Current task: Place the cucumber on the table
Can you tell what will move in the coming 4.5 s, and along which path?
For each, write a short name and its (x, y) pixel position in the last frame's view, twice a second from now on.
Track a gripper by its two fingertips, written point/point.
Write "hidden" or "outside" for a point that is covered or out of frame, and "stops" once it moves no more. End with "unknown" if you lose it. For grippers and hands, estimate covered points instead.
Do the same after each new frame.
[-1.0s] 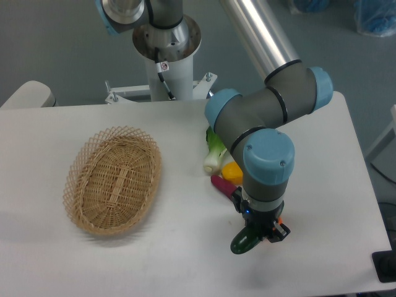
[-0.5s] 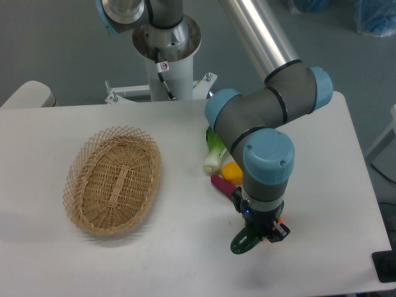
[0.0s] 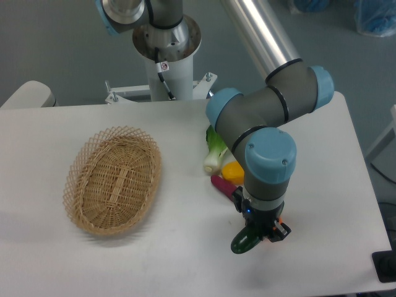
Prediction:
green cucumber: (254, 225) (256, 217) (242, 203) (219, 194) (201, 193) (185, 193) (182, 195) stops
gripper: (262, 233)/(260, 231) (264, 224)/(262, 222) (254, 214)/(252, 212) (224, 198)/(222, 196) (207, 197)/(204, 194) (192, 202)/(188, 199) (190, 207)/(181, 201) (201, 211)/(175, 195) (222, 225)/(193, 208) (258, 239)/(229, 217)

